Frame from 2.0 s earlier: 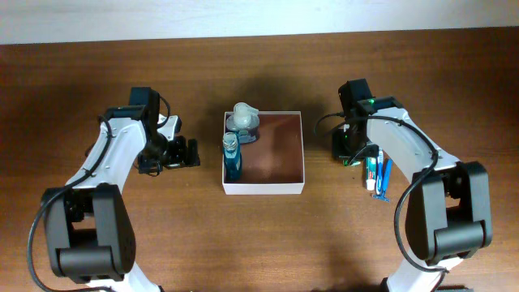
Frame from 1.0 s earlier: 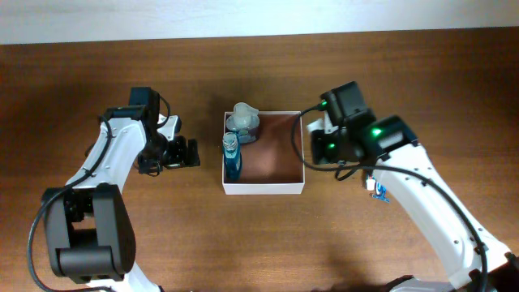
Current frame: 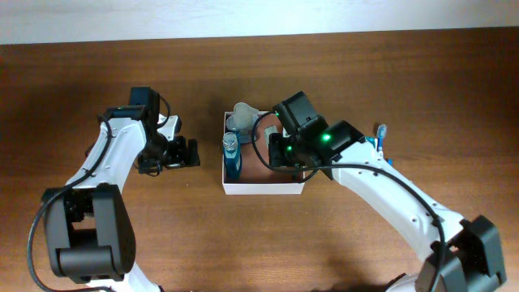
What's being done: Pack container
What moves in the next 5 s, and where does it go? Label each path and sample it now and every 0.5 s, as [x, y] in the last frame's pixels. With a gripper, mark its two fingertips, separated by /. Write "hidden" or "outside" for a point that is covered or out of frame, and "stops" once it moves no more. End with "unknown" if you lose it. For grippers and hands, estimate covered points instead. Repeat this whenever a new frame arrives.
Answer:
small green and white soap packet: [274, 142] [271, 147] [284, 164] [287, 168] stops
teal toothpaste tube: [371, 163] [371, 163] [371, 163] hidden [371, 163] [371, 163] [371, 163] [369, 164] [363, 163] [359, 160] [325, 146]
robot's right gripper: [276, 152]/[277, 152] [274, 158]/[274, 158] [263, 158]/[279, 158] [279, 147]/[298, 146] [350, 151]/[373, 155] [354, 157]/[381, 163] [356, 166]/[385, 172] [352, 174]/[372, 177] [359, 176]/[361, 176] [359, 182]/[359, 182] [310, 145]/[310, 145]

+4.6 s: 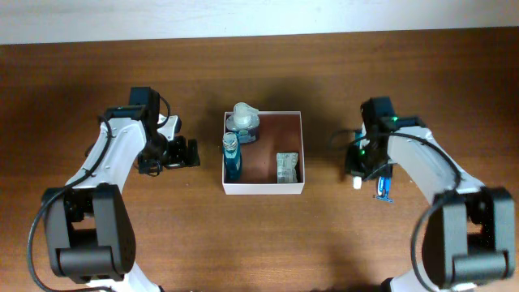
teal toothpaste tube: [358, 159] [317, 143] [282, 135] hidden [269, 154] stops
robot's right gripper: [355, 174]/[355, 175] [296, 143]/[297, 143] [281, 151]/[281, 151] [275, 158]/[276, 158] [268, 163]/[272, 163] [270, 166]/[276, 166] [304, 133]/[311, 134] [360, 141]/[370, 143] [368, 150]/[384, 153] [375, 152]/[396, 159] [369, 152]/[389, 158]

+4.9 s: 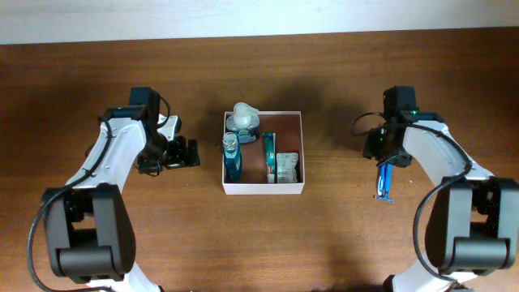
blue and white toothbrush: [383, 160] [383, 160] [383, 160] [383, 160] [381, 160] [377, 160] [371, 159] [369, 161] [370, 165] [370, 165] [355, 158]
robot's right gripper: [370, 153]/[390, 158] [368, 151]/[388, 156] [372, 157]/[392, 161] [369, 156]/[389, 159] [371, 158]/[384, 160] [373, 158]/[379, 158] [370, 152]/[373, 153] [364, 157]/[366, 158] [361, 158]/[374, 161] [370, 166]/[371, 166] [351, 148]/[351, 148]

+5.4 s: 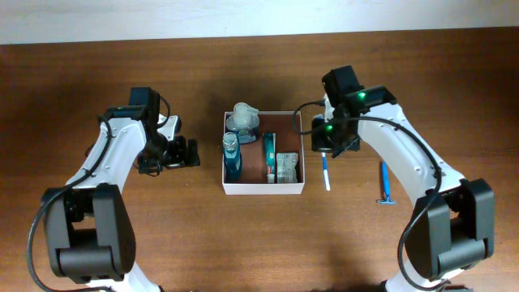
blue and white toothbrush: [323, 152] [304, 147] [282, 148] [277, 149] [277, 151] stops
robot's right gripper: [320, 147]/[320, 147] [307, 141]/[307, 141] [277, 142]/[278, 142] [276, 143]/[276, 143] [276, 149]/[276, 149] [274, 144]/[274, 144] [274, 142]/[278, 142] [287, 146]/[293, 146] [345, 138]/[351, 138] [379, 151]/[386, 152] [386, 175]/[392, 176]

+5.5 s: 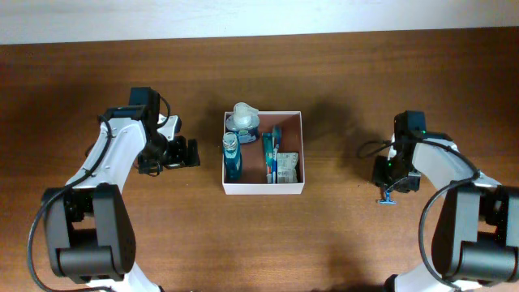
blue disposable razor: [386, 182] [384, 178] [358, 155] [306, 140] hidden [271, 148] [273, 155] stops
robot's right gripper: [379, 184]/[390, 186] [384, 184]/[384, 184] [356, 149]/[356, 149] [294, 139]/[294, 139] [276, 144]/[276, 144] [276, 153]/[278, 153] [272, 151]/[286, 151] [319, 140]/[341, 140] [431, 226]/[457, 221] outside/[513, 283] outside

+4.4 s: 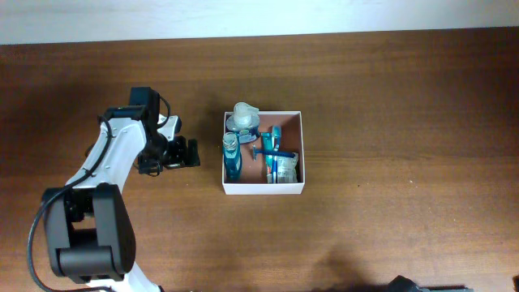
robot's right gripper: outside/[510, 276] outside outside [420, 287]/[452, 245] [332, 217]/[362, 189] [315, 210]/[345, 187] [307, 213]/[339, 191] [306, 213]/[338, 191] [309, 208]/[343, 190] [309, 208]/[343, 190] [317, 202]/[352, 185]

